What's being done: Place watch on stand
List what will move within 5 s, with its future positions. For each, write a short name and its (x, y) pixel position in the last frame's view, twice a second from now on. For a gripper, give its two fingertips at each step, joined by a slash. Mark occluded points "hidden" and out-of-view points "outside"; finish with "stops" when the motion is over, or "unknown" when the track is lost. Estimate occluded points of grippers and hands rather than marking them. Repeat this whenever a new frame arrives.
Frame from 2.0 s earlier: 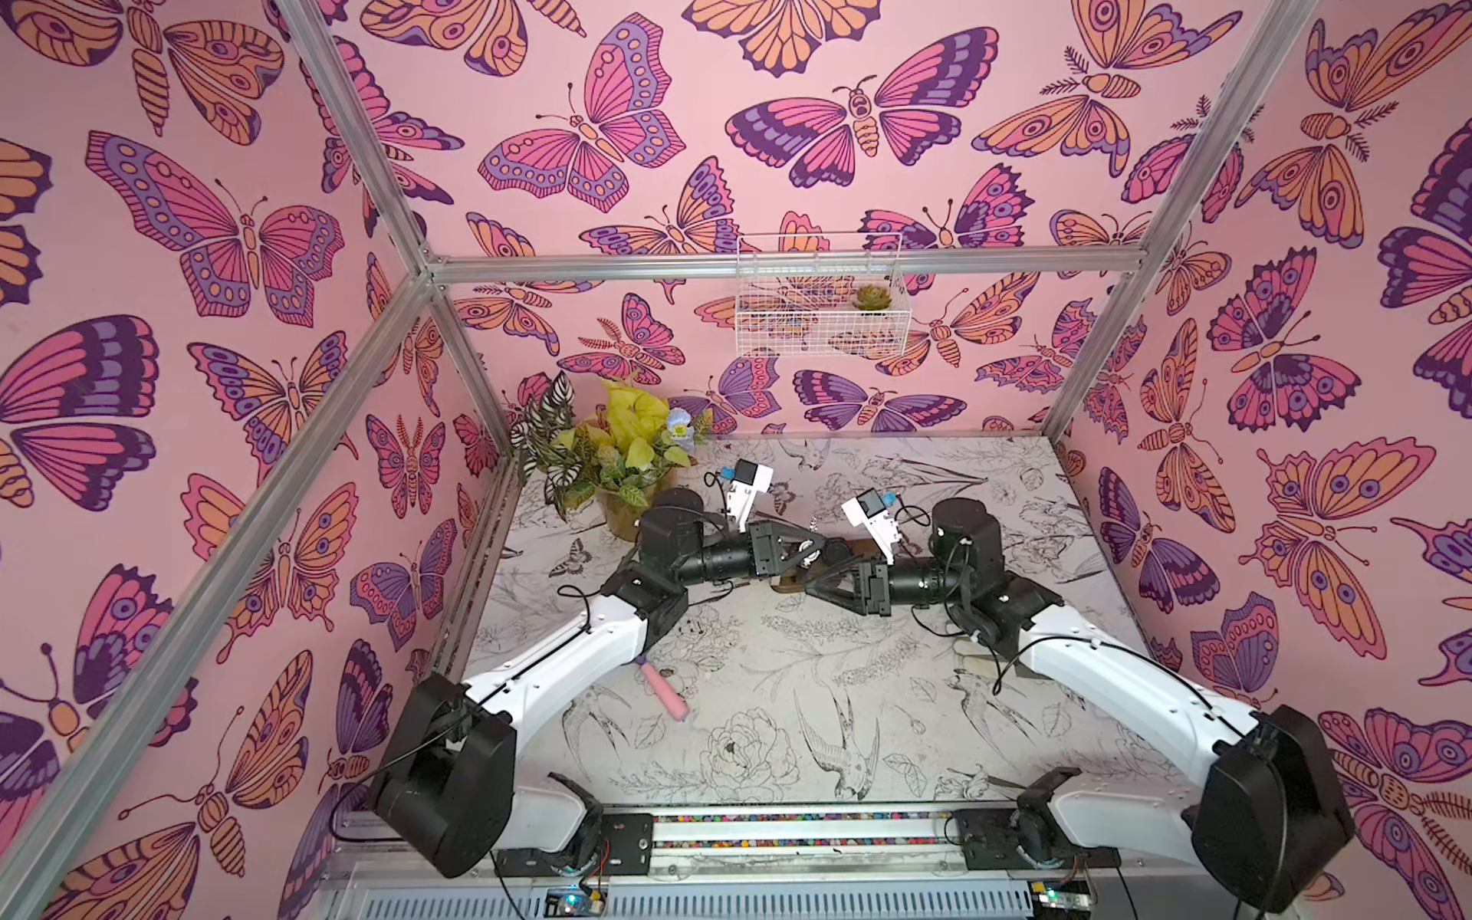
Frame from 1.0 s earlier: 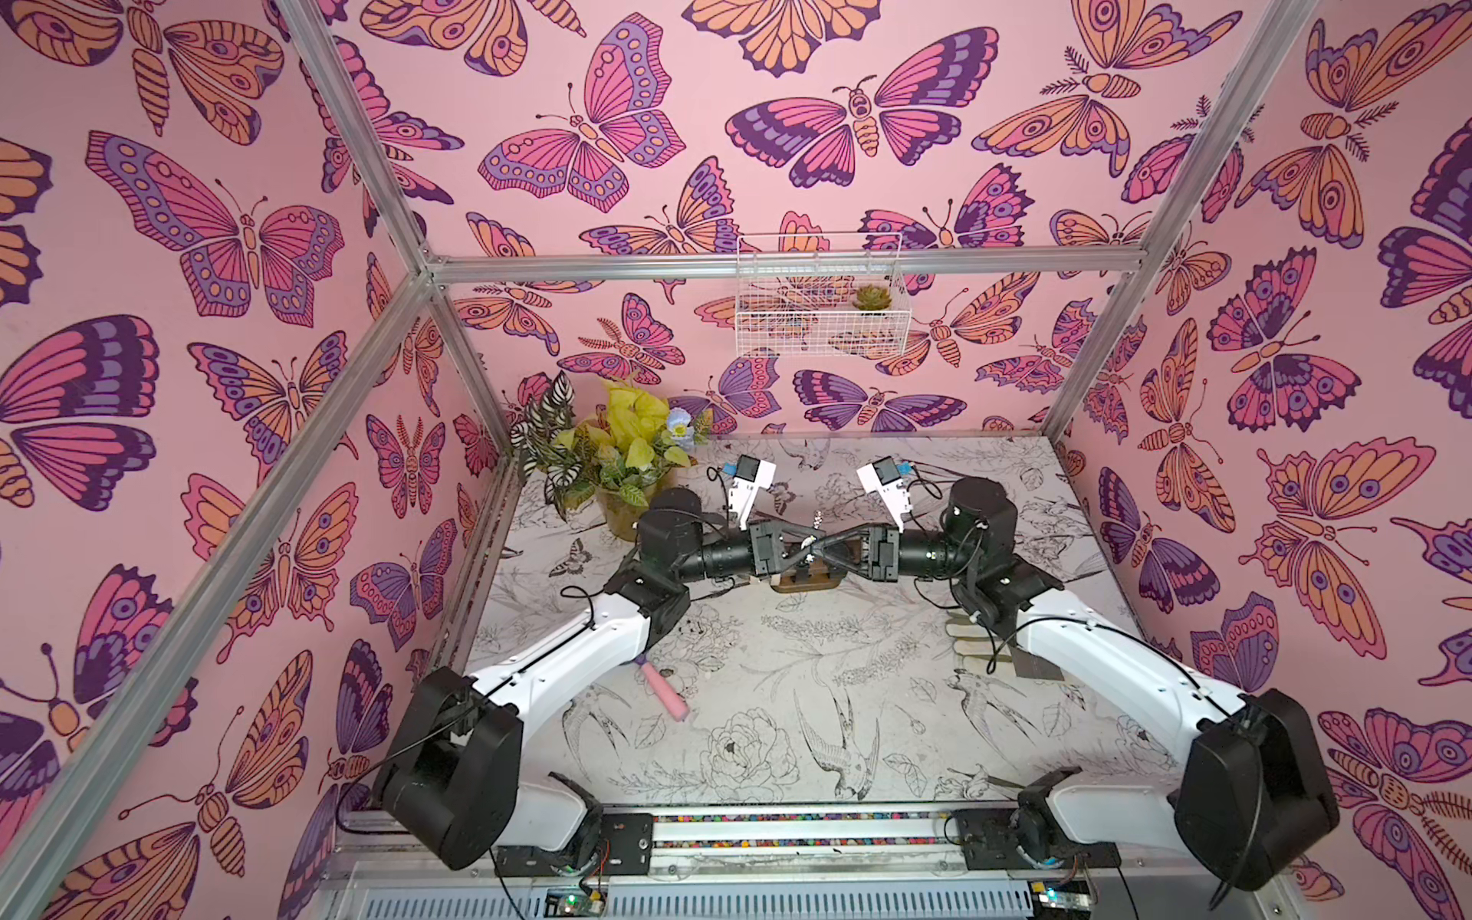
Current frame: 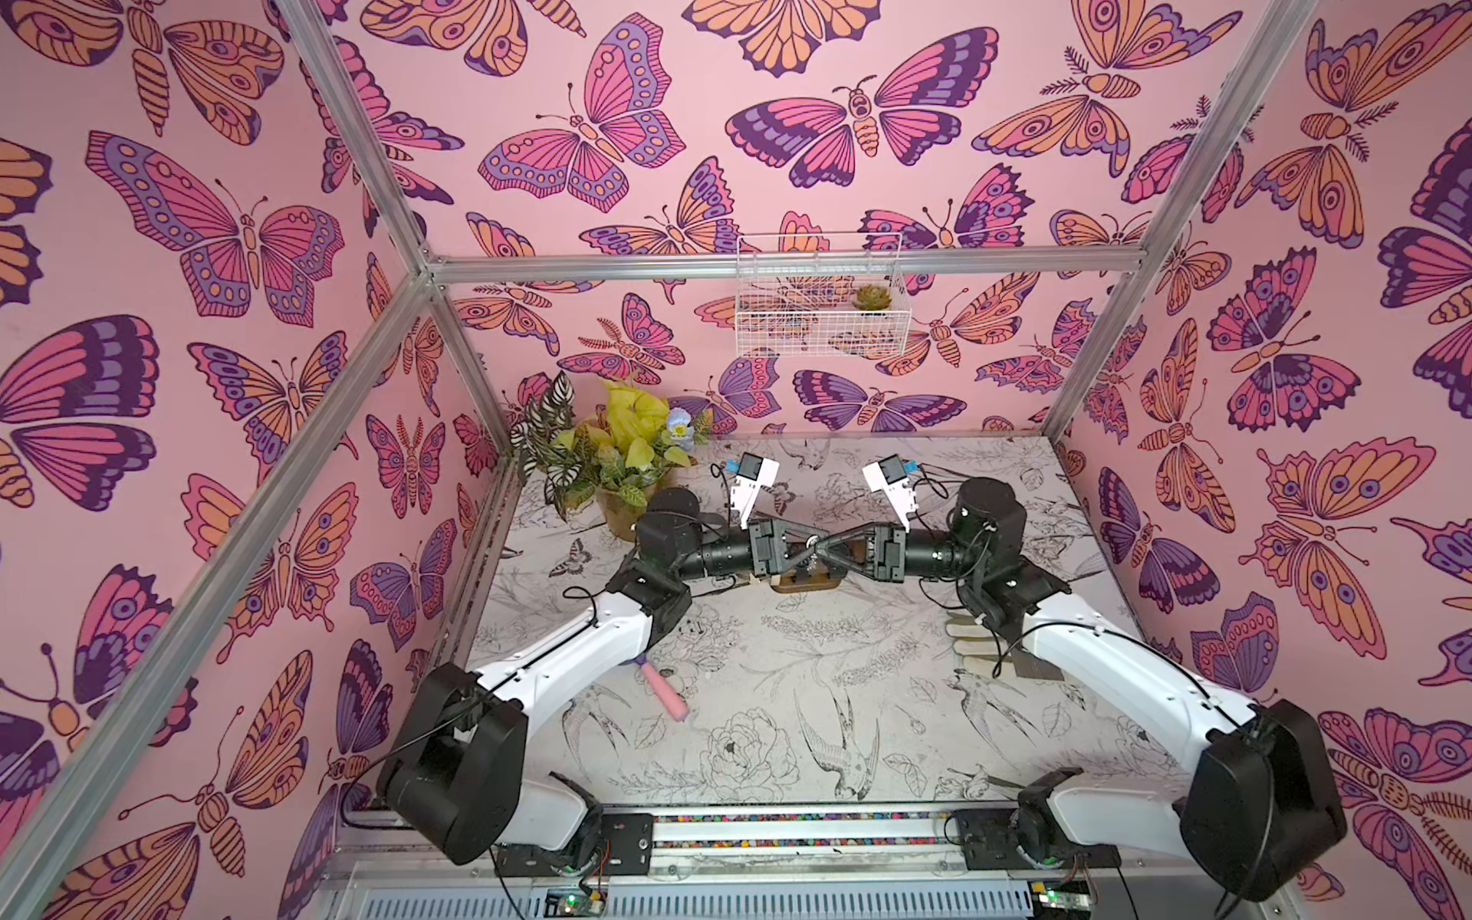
robot's right gripper: (816, 549)/(817, 547) (816, 551)/(817, 548) (814, 548)/(815, 547) (816, 549)/(816, 548) (811, 555)/(813, 552) (813, 570)/(817, 565) (824, 581)/(830, 573) (821, 560)/(827, 552) (811, 551)/(816, 543) stops

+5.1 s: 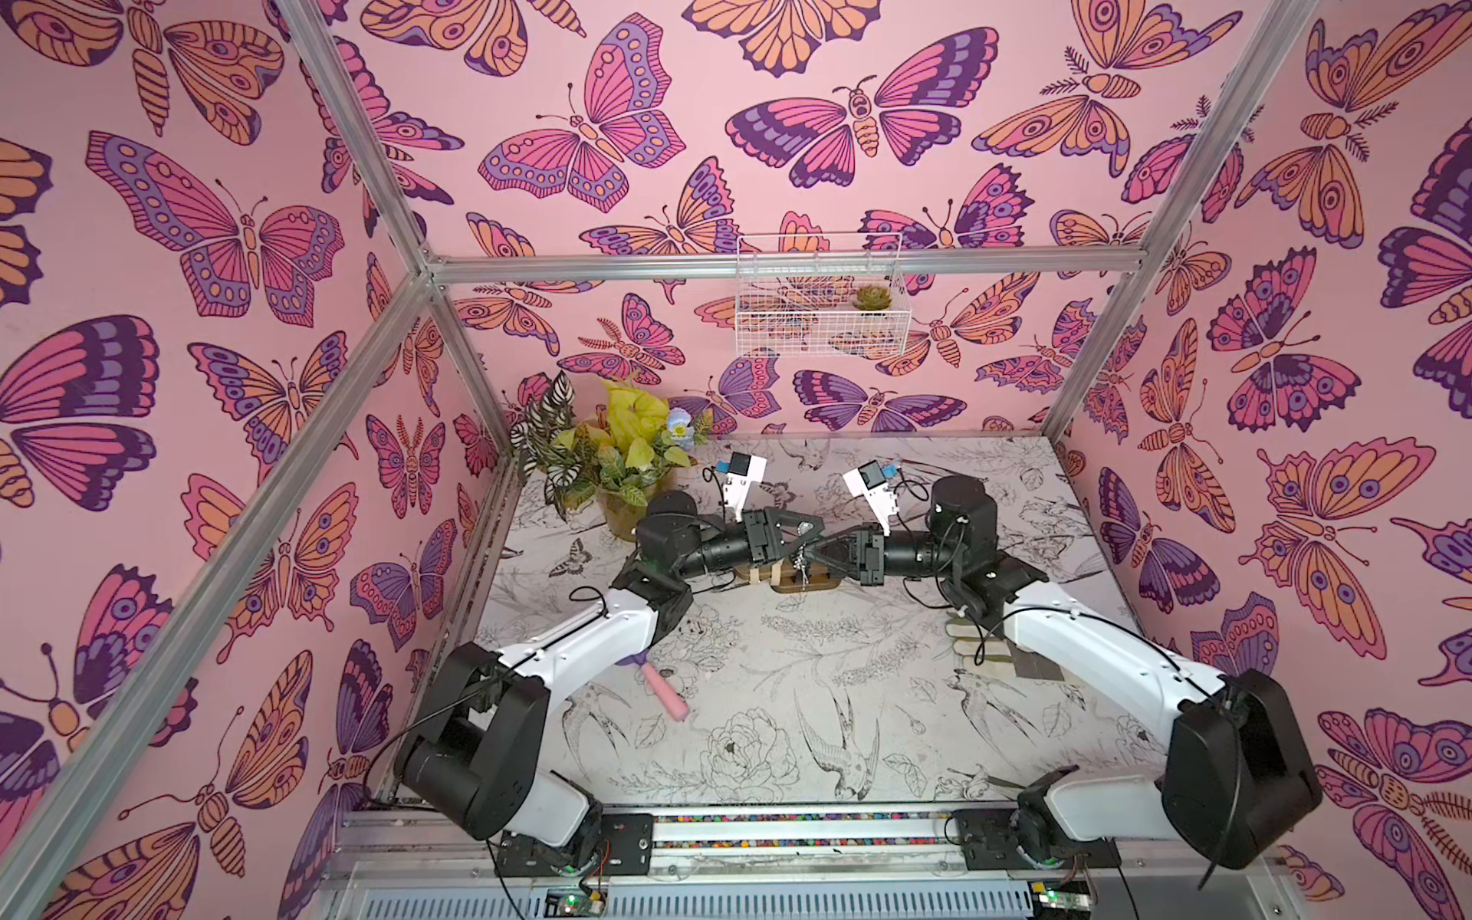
white-faced watch with thin band: (803, 543) (807, 554) (817, 557) (838, 555) (877, 544) (896, 549) (892, 547) (883, 550) (871, 550) (856, 554) (863, 562)
robot's left gripper: (818, 527)/(824, 523) (819, 532)/(823, 528) (820, 535)/(824, 530) (810, 529)/(814, 524) (796, 531)/(800, 525) (782, 534)/(785, 527) stops
robot's right gripper: (804, 551)/(804, 551) (809, 563)/(809, 563) (819, 567)/(819, 566) (839, 562)/(839, 562) (881, 544)/(881, 544) (900, 556)/(900, 556) (896, 544)/(897, 544) (889, 543)/(889, 543) (876, 542)/(876, 542) (862, 550)/(862, 550) (866, 569)/(866, 569)

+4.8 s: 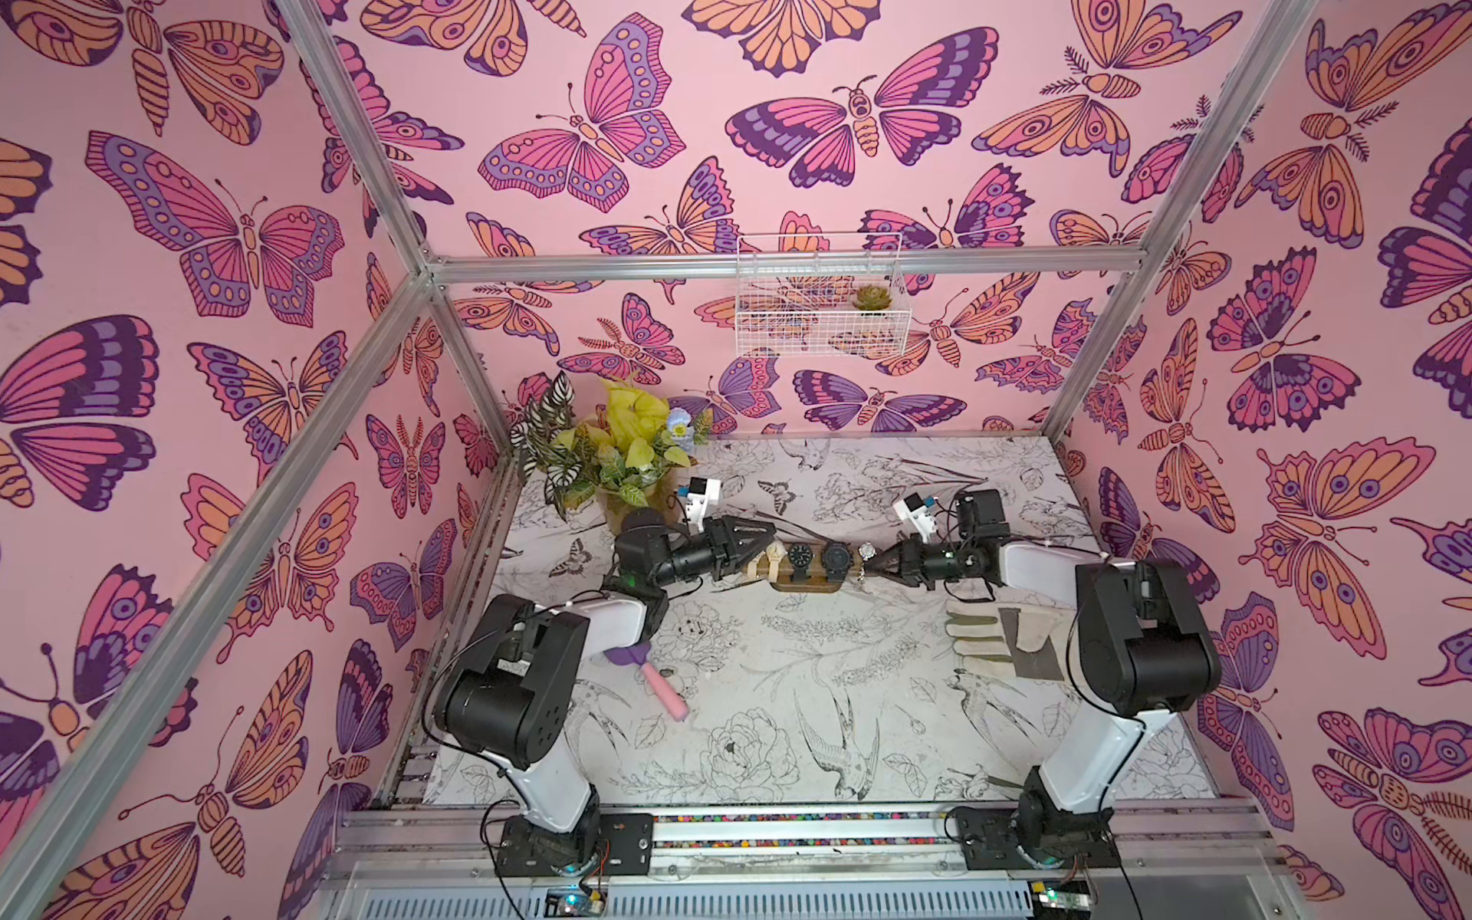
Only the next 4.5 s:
robot's left gripper: (773, 537)/(776, 529) (773, 535)/(776, 527) (774, 537)/(776, 528) (770, 540)/(773, 533) (719, 522)/(742, 520) (618, 547)/(676, 546) (578, 556)/(640, 551) (580, 582)/(638, 583) (588, 562)/(645, 566) (572, 584)/(628, 582)
robot's right gripper: (865, 567)/(865, 567) (866, 572)/(867, 572) (864, 581)/(872, 586) (874, 604)/(879, 606) (892, 582)/(924, 583) (956, 532)/(1018, 538) (964, 562)/(1024, 565) (989, 580)/(1053, 589) (967, 564)/(1025, 573) (956, 558)/(1012, 562)

